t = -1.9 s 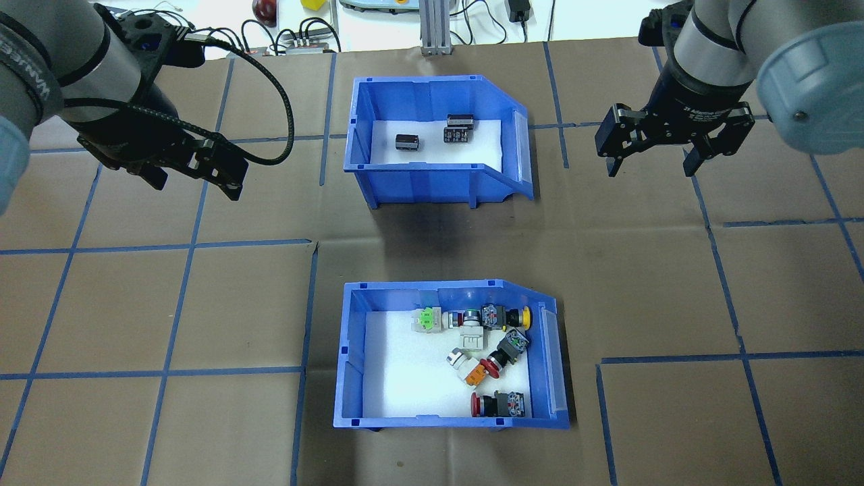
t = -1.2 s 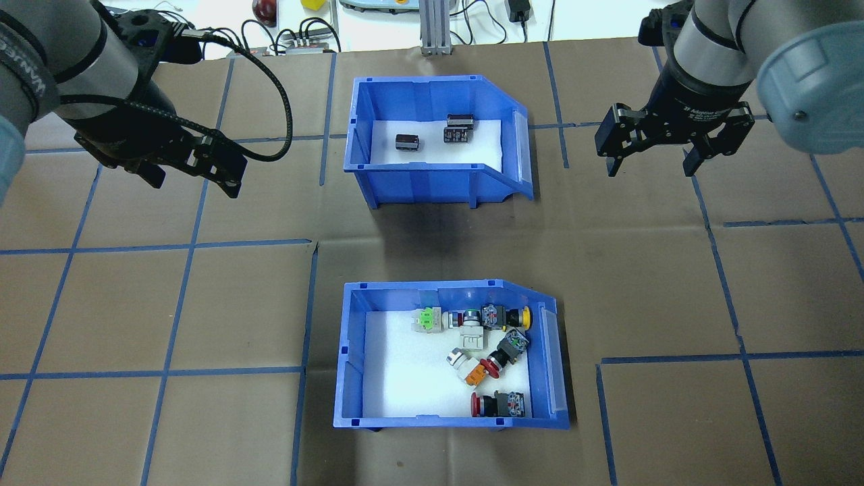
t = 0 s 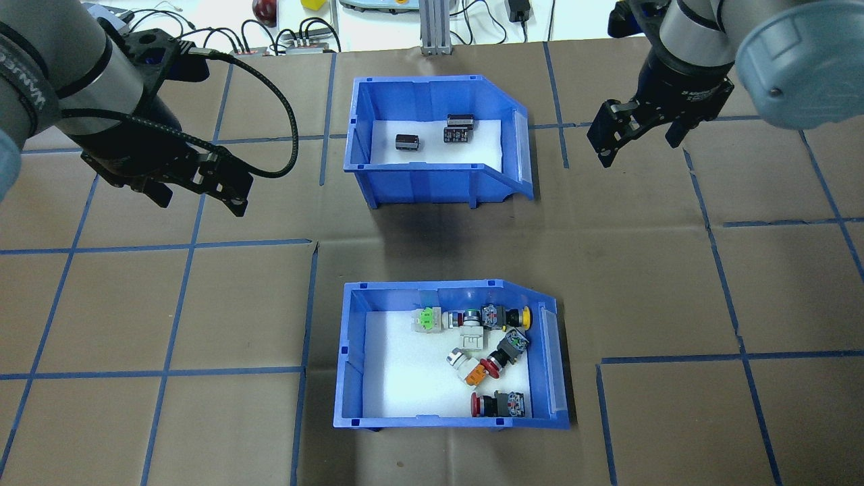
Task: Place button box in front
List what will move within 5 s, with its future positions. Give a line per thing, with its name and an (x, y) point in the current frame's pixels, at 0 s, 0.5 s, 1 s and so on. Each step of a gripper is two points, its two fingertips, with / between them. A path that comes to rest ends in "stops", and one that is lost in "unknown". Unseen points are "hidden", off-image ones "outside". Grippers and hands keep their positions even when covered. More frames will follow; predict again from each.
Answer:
blue bin of push buttons: (451, 355) (451, 355) (451, 355) (451, 355) (451, 355) (451, 355) (451, 355) (451, 355) (452, 358) (453, 328) (435, 235)
blue bin of black capacitors: (439, 140) (439, 140) (439, 140) (439, 140) (439, 140) (439, 140) (440, 130) (455, 112) (547, 74) (642, 87) (697, 120)
robot's left gripper: (171, 201)/(241, 210) (180, 225)/(252, 214) (229, 271)/(296, 236) (298, 362)/(339, 299) (353, 430)/(372, 359) (389, 434)/(400, 367) (399, 450)/(409, 385) (419, 436)/(422, 413) (435, 429)/(435, 429) (434, 392)/(434, 392) (401, 290)/(401, 290)
robot's right gripper: (604, 161)/(666, 143) (544, 143)/(585, 106) (451, 150)/(472, 104) (420, 167)/(425, 122) (416, 183)/(417, 142) (419, 185)/(420, 171) (422, 173)/(422, 170) (439, 142)/(439, 140) (527, 109)/(526, 107) (644, 119)/(644, 117) (721, 158)/(720, 155)

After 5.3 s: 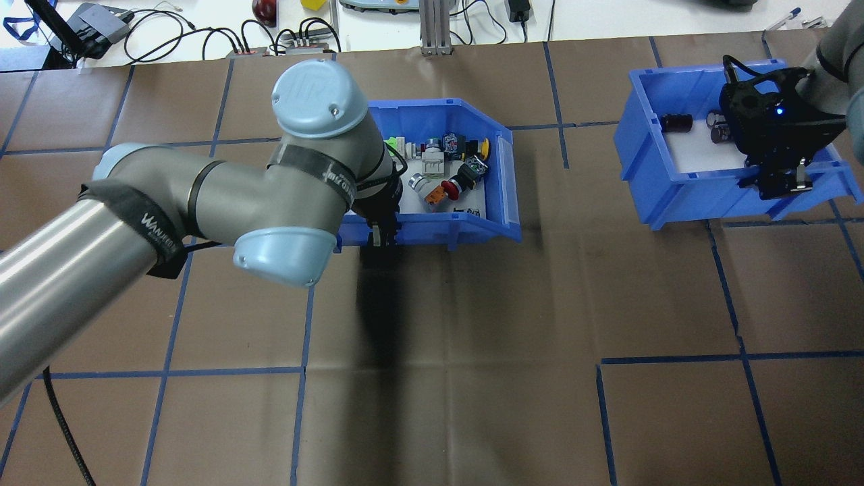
blue bin of push buttons: (424, 173) (440, 140) (450, 128) (454, 128) (454, 133) (455, 137) stops
blue bin of black capacitors: (734, 143) (730, 161) (728, 167) (728, 168) (726, 173) (723, 180) (719, 191) (701, 222) (648, 250) (587, 273) (525, 288)
robot's left gripper: (398, 226)/(398, 226) (420, 178)/(420, 178) (432, 170)/(432, 170) (435, 173)/(436, 173) (437, 177)/(437, 176) (439, 185)/(439, 175) (436, 199)/(438, 155) (409, 191)/(420, 145) (310, 201)/(354, 156) (188, 238)/(260, 224) (162, 254)/(232, 257)
robot's right gripper: (745, 189)/(743, 186) (741, 215)/(739, 212) (739, 218)/(738, 215) (740, 219)/(739, 215) (740, 226)/(739, 223) (740, 233)/(739, 229) (736, 242)/(735, 238) (717, 279)/(716, 276) (660, 309)/(659, 305) (578, 337)/(578, 333) (509, 352)/(509, 348)

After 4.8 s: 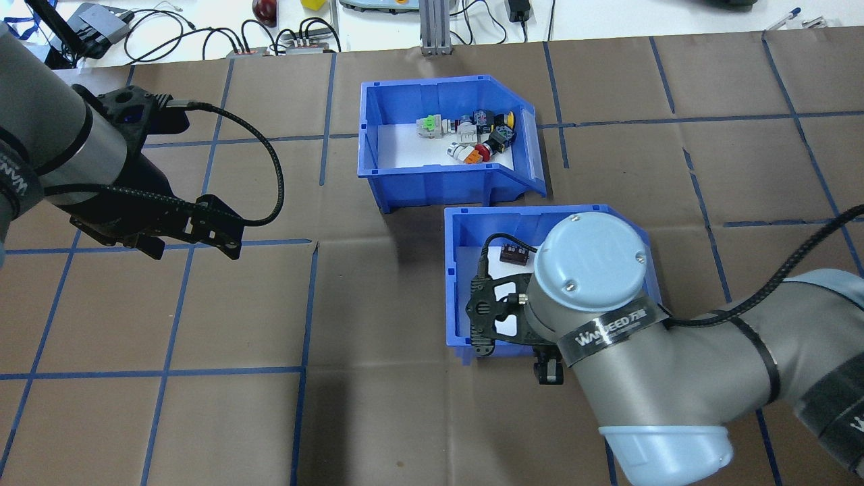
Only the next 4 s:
blue bin of black capacitors: (553, 282) (501, 294) (490, 305) stops
robot's left gripper: (165, 251)/(236, 251) (155, 242)/(225, 246) (166, 203)/(237, 212) (184, 192)/(255, 201) (188, 191)/(256, 205) (183, 206)/(255, 213) (178, 214)/(254, 215) (183, 215)/(258, 219) (185, 214)/(260, 218)
robot's right gripper: (540, 346)/(539, 342) (484, 358)/(484, 354) (475, 387)/(472, 325) (479, 374)/(477, 311) (532, 342)/(544, 279) (582, 270)/(625, 225) (608, 213)/(678, 201) (612, 181)/(686, 179) (612, 176)/(686, 175)

